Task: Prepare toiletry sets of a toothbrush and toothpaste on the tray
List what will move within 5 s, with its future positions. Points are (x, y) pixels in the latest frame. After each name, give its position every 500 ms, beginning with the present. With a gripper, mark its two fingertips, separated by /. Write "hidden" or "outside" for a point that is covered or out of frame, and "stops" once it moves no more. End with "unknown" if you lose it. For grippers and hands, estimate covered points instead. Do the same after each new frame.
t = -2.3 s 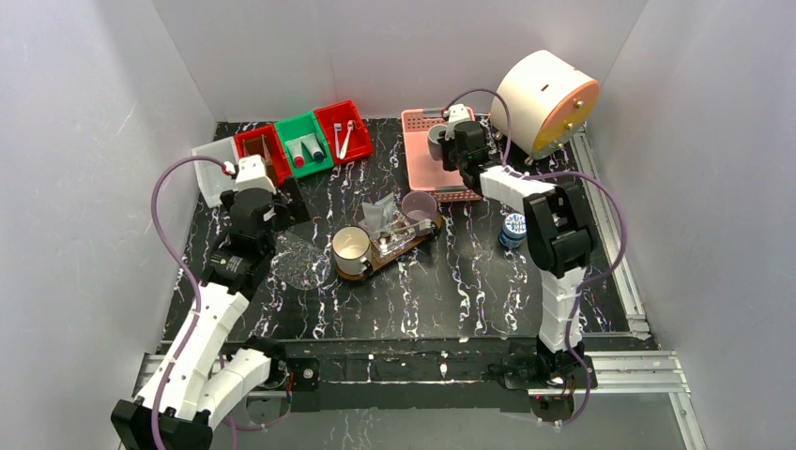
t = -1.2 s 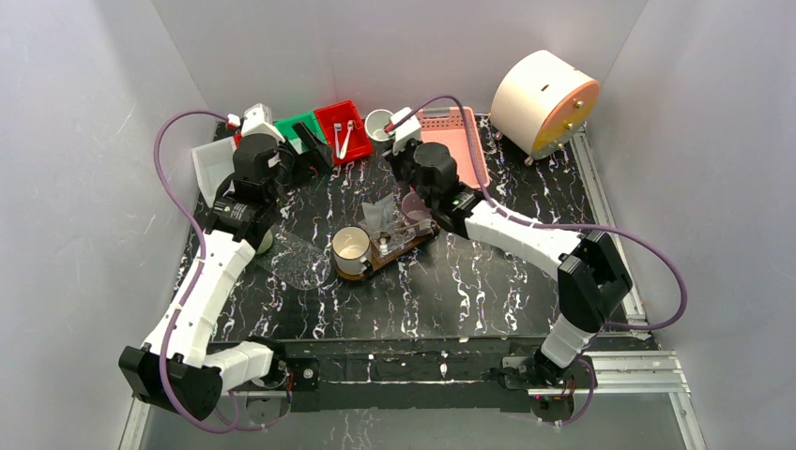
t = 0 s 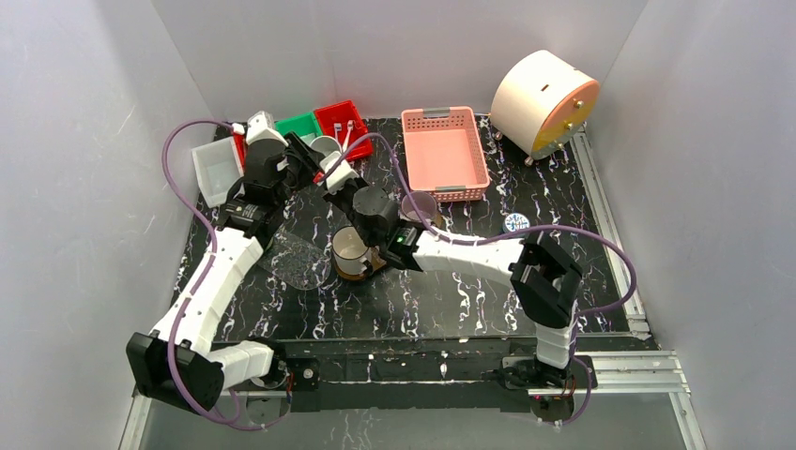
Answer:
small grey mug: (326, 153) (317, 163) (308, 170) (300, 177) (295, 193) (298, 231) (295, 250) (293, 254) stops
robot's left gripper: (310, 162)/(321, 155) (309, 167)/(312, 165) (289, 161)/(293, 160) (266, 160)/(270, 159) (279, 189)/(283, 190) (287, 230)/(290, 232) (283, 241)/(286, 243) (287, 247)/(290, 249) (283, 247)/(288, 252) (272, 231)/(288, 244) (249, 199)/(284, 212)
robot's right gripper: (336, 171)/(340, 167) (329, 180)/(334, 177) (321, 184)/(342, 168) (341, 189)/(372, 165) (376, 214)/(411, 189) (391, 222)/(426, 197) stops

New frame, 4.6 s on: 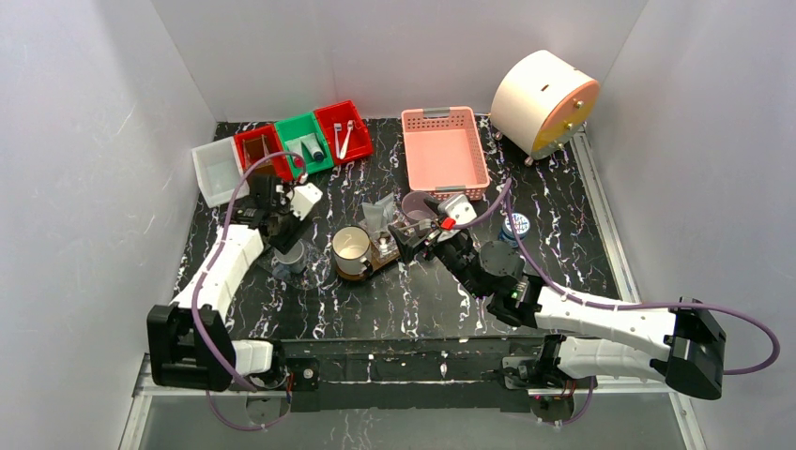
clear holder with wooden ends: (259, 159) (259, 159) (259, 159) (259, 159) (259, 159) (259, 159) (260, 157) (257, 149) (268, 142) (285, 135) (314, 128)
robot's left gripper: (271, 229)/(288, 243) (247, 197)/(283, 209) (236, 173)/(271, 165) (251, 147)/(270, 140) (254, 151)/(263, 147) (266, 160)/(273, 157) (269, 156)/(271, 155) (264, 144)/(265, 143) (273, 140)/(274, 139) (288, 133)/(289, 132) (318, 130)/(318, 129)
robot's right gripper: (389, 224)/(423, 199) (389, 224)/(423, 199) (395, 219)/(431, 195) (397, 218)/(433, 195) (400, 216)/(437, 195) (400, 215)/(437, 194) (400, 215)/(437, 194) (399, 218)/(436, 197) (385, 201)/(423, 180) (365, 185)/(400, 165) (351, 160)/(378, 148)

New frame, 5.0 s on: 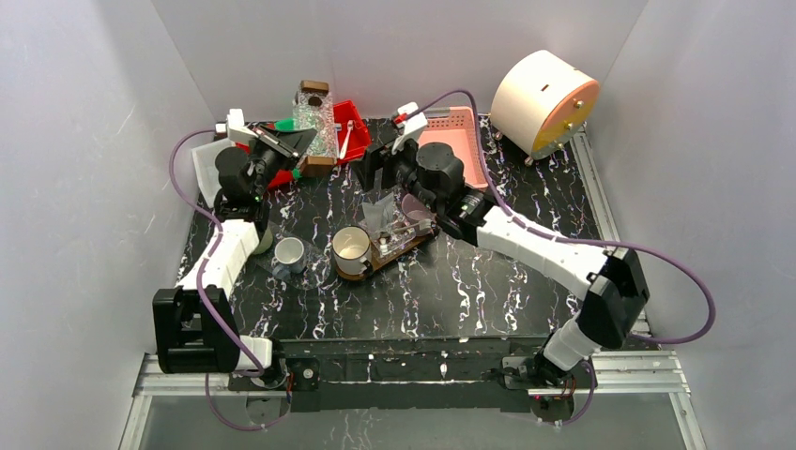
clear holder with wooden ends: (316, 128) (335, 124) (342, 124) (348, 122) (358, 119) (355, 119) (348, 124) (343, 131) (341, 136) stops
robot's left gripper: (313, 130)/(314, 129) (332, 132)/(332, 131) (337, 127)/(338, 126) (345, 131)/(345, 131) (342, 138)/(342, 136) (318, 131)/(329, 129) (310, 123)/(334, 137) (320, 119)/(337, 137) (319, 112)/(334, 131) (330, 123)/(340, 138) (331, 132)/(338, 145)
robot's right gripper: (351, 161)/(379, 147) (360, 143)/(376, 136) (353, 150)/(361, 147) (354, 147)/(356, 146) (357, 148)/(357, 148) (367, 137)/(367, 138) (367, 141)/(367, 141) (358, 146)/(358, 146) (351, 154)/(351, 153) (351, 158)/(351, 158) (350, 161)/(351, 161)

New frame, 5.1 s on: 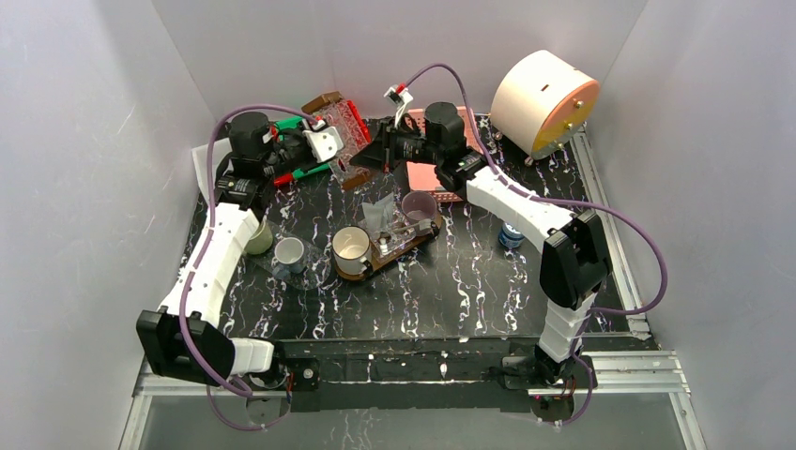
clear holder with wooden ends: (341, 140) (339, 142) (336, 143) (330, 156) (322, 175) (314, 192) (307, 205) (301, 216) stops
robot's left gripper: (332, 130)/(338, 142) (329, 125)/(334, 135) (328, 128)/(332, 133) (315, 145)/(319, 149) (301, 155)/(305, 159) (294, 177)/(299, 179) (291, 193)/(295, 195) (285, 208)/(289, 211) stops
robot's right gripper: (349, 160)/(350, 160) (345, 159)/(346, 158) (343, 162)/(344, 161) (332, 160)/(340, 153) (345, 151)/(359, 141) (389, 144)/(414, 131) (416, 158)/(449, 146) (425, 152)/(460, 140) (423, 154)/(457, 142) stops

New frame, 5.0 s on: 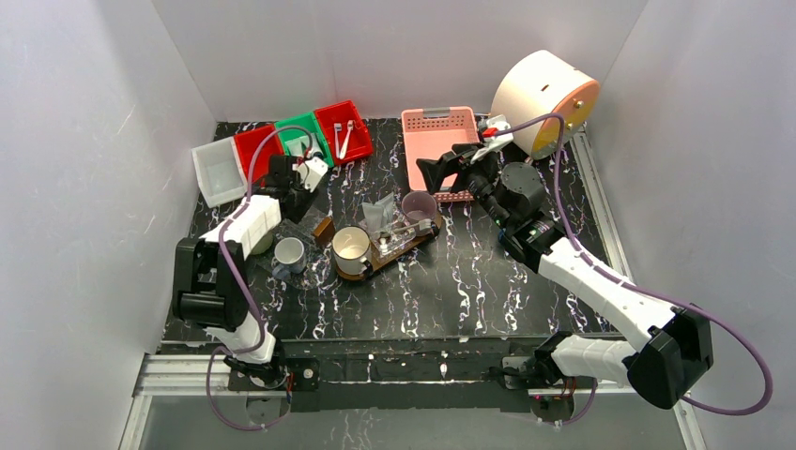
white toothpaste tube with dark cap: (312, 147) (312, 147) hidden hidden hidden hidden hidden (311, 146) (310, 143) (313, 134) (315, 122)
robot's left gripper: (281, 202)/(295, 212) (271, 171)/(301, 180) (286, 158)/(312, 151) (304, 161)/(320, 146) (309, 162)/(318, 149) (309, 157)/(315, 147) (311, 156)/(315, 148) (312, 160)/(318, 154) (308, 154)/(314, 148) (309, 145)/(313, 139) (311, 138)/(314, 132)
robot's right gripper: (419, 158)/(452, 145) (420, 157)/(454, 145) (426, 158)/(461, 147) (429, 160)/(465, 149) (433, 159)/(469, 148) (433, 161)/(470, 150) (433, 161)/(470, 150) (433, 161)/(469, 150) (431, 162)/(467, 151) (422, 164)/(456, 153) (393, 147)/(422, 140)

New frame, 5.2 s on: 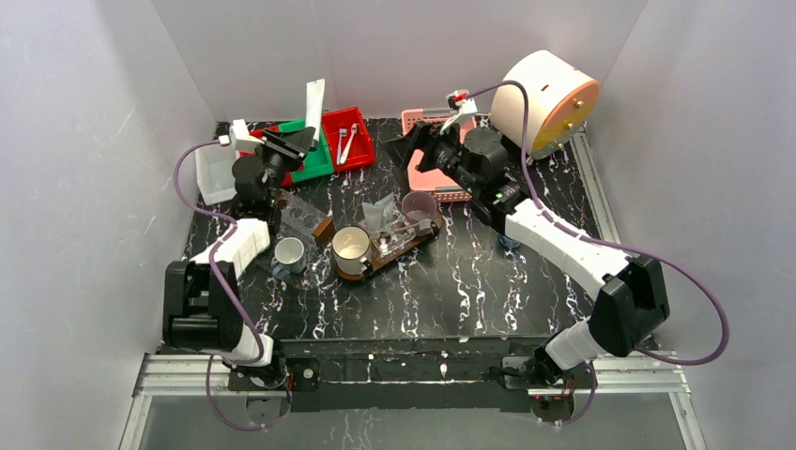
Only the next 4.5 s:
white toothpaste tube with dark cap: (313, 114) (353, 119) (370, 122) (372, 125) (372, 137) (373, 153) (375, 168) (375, 176) (371, 177) (362, 173)
robot's left gripper: (310, 132)/(313, 127) (343, 139)/(347, 137) (358, 146)/(362, 145) (360, 150)/(364, 151) (343, 141)/(359, 144) (340, 114)/(356, 126) (357, 125)/(365, 142) (365, 142)/(365, 152) (371, 151)/(370, 153) (355, 143)/(355, 144)
robot's right gripper: (383, 143)/(411, 138) (365, 142)/(386, 141) (358, 133)/(373, 134) (359, 136)/(363, 136) (368, 135)/(372, 133) (366, 166)/(369, 161) (369, 185)/(370, 179) (370, 188)/(370, 181) (364, 190)/(364, 183) (365, 197)/(365, 174)

